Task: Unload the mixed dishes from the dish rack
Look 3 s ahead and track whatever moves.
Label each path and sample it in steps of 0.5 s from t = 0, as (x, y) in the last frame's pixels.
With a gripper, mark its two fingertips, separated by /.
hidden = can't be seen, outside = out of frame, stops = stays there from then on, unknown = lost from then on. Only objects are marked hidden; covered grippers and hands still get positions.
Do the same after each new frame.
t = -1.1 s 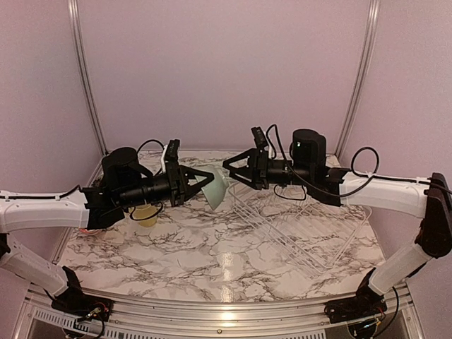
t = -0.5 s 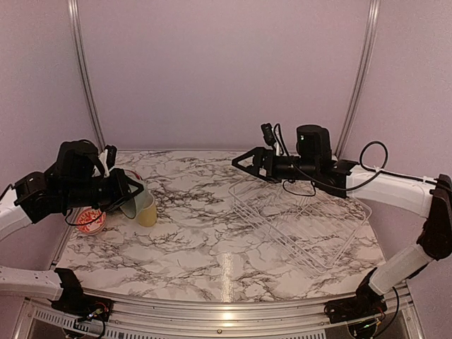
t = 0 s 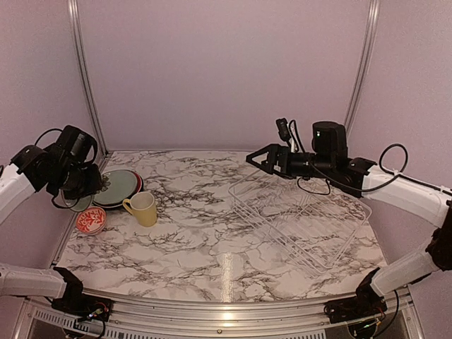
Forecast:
pale green bowl: (78, 196) (82, 211) (86, 216) (90, 219) stops
robot's left gripper: (94, 187)/(96, 186) (102, 209)/(104, 209) (100, 215)/(102, 214) (97, 216)/(106, 215) (77, 174)/(102, 166) (44, 125)/(62, 111) (25, 113)/(39, 101)
robot's right gripper: (248, 158)/(262, 164) (258, 157)/(275, 160) (263, 157)/(281, 159) (264, 161)/(283, 162) (285, 159)/(309, 160) (344, 119)/(371, 127) (371, 103)/(396, 115)

